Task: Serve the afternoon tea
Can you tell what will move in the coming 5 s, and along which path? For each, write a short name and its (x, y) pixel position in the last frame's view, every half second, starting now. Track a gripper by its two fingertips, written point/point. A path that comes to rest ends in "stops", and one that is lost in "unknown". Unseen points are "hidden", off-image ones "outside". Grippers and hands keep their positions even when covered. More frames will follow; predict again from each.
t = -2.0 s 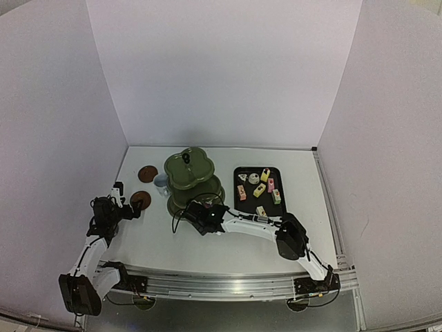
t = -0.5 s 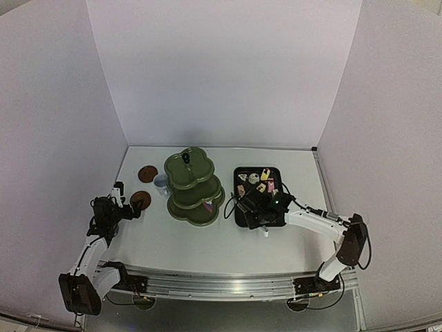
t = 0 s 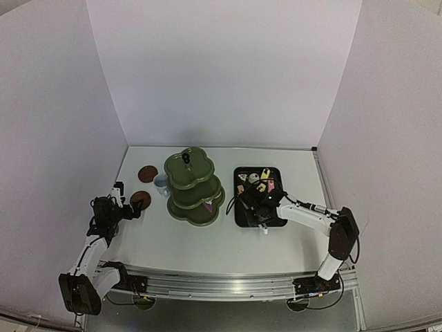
metal tongs with white handle: (253, 212) (251, 212) (252, 200) (228, 183) (192, 217) (202, 226) (209, 222) (208, 222) (208, 221) (217, 222) (227, 223)
orange cake slice: (242, 192) (242, 192) (240, 181) (205, 159) (159, 204) (176, 216) (185, 211) stops
right gripper: (250, 216)/(258, 212) (249, 214)/(256, 212) (251, 205)/(257, 202) (231, 191)/(236, 186) (197, 223)/(199, 217) (204, 230)/(207, 224) (208, 225)/(211, 219) (208, 224)/(211, 219) (207, 224)/(211, 219) (217, 226)/(221, 220) (227, 228)/(231, 221)

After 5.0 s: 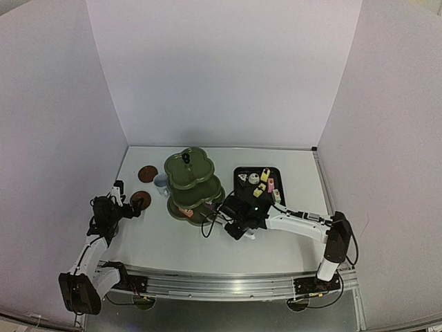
metal tongs with white handle: (227, 223) (258, 223) (272, 224) (273, 225) (273, 226) (264, 216) (242, 224) (223, 220) stops
cream cake slice: hidden (262, 214) (262, 214) (262, 214) (261, 213) (248, 201) (221, 213) (199, 212) stops
right gripper: (227, 228)/(231, 221) (256, 227)/(262, 221) (270, 227)/(277, 222) (271, 229)/(278, 224) (271, 229)/(277, 224) (264, 220)/(269, 216) (243, 229)/(246, 223) (224, 223)/(227, 218) (219, 221)/(222, 216) (218, 222)/(222, 215) (223, 224)/(227, 217)

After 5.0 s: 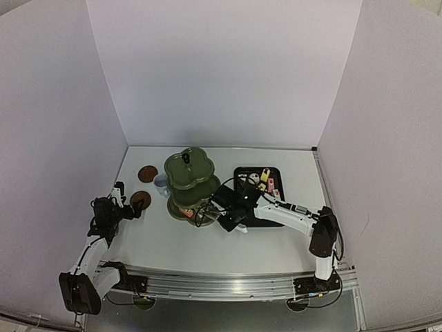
metal tongs with white handle: (223, 220) (242, 214) (262, 208) (278, 203) (283, 203) (283, 203) (282, 198) (278, 193) (246, 184) (231, 183) (227, 183)
green layered cake slice: (276, 196) hidden hidden hidden (276, 196) (275, 194) (271, 184) (264, 175) (225, 168) hidden hidden
left gripper: (144, 200)/(137, 202) (144, 200)/(138, 202) (144, 200)/(138, 202) (144, 200)/(138, 202) (144, 200)/(138, 202) (145, 200)/(138, 202) (146, 200)/(139, 202) (147, 201)/(141, 202) (156, 205)/(149, 206) (160, 207)/(153, 208) (160, 207)/(153, 208)
right gripper: (223, 224)/(227, 217) (242, 218)/(247, 212) (261, 212)/(267, 207) (275, 208)/(282, 203) (280, 206)/(287, 202) (280, 205)/(287, 202) (280, 202)/(286, 198) (278, 198)/(284, 194) (248, 191)/(253, 186) (233, 190)/(238, 185) (229, 190)/(233, 185)

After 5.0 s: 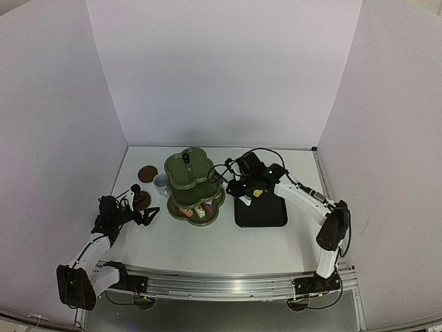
metal tongs with white handle: (227, 183) (225, 185) (225, 185) (230, 185) (239, 185) (258, 188) (272, 198) (273, 202) (275, 200) (279, 186) (275, 176)
right gripper: (229, 190)/(233, 185) (227, 191)/(231, 186) (226, 191)/(231, 185) (231, 192)/(236, 185) (240, 193)/(246, 187) (257, 195)/(264, 190) (270, 202)/(277, 198) (271, 203)/(278, 201) (272, 201)/(279, 200) (276, 189)/(283, 188) (273, 181)/(280, 180)

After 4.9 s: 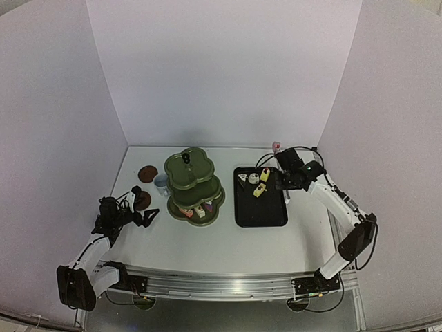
metal tongs with white handle: (282, 174) (231, 189) (196, 202) (207, 208) (209, 207) (209, 206) (214, 206) (234, 212) (259, 203) (264, 200) (264, 201)
pink cake slice: (276, 148) (206, 167) (160, 183) (176, 192) (182, 192) stops
left gripper: (160, 209)/(153, 210) (153, 204)/(147, 205) (148, 200)/(142, 202) stops
right gripper: (280, 179)/(286, 178) (233, 195)/(237, 191) (200, 208)/(204, 203) (209, 213)/(212, 208) (210, 211)/(214, 206) (209, 211)/(214, 204) (214, 210)/(219, 203) (234, 217)/(239, 210) (259, 209)/(266, 203) (263, 206)/(270, 201) (261, 205)/(269, 201)

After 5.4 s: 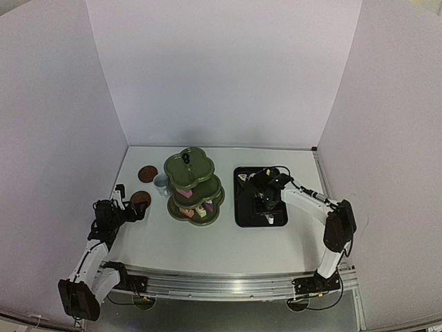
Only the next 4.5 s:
metal tongs with white handle: (263, 202) (267, 206) (266, 206) (264, 204) (254, 203) (243, 202) (231, 201) (234, 199) (241, 197) (247, 194)
yellow cake slice: hidden (259, 190) (260, 191) hidden hidden hidden (203, 187) stops
right gripper: (260, 204)/(268, 201) (263, 208)/(271, 206) (262, 208)/(270, 206) (261, 205)/(268, 203) (253, 205)/(258, 202) (243, 206)/(248, 201) (234, 206)/(238, 201) (237, 205)/(240, 199) (243, 203)/(248, 197) (250, 202)/(255, 195)

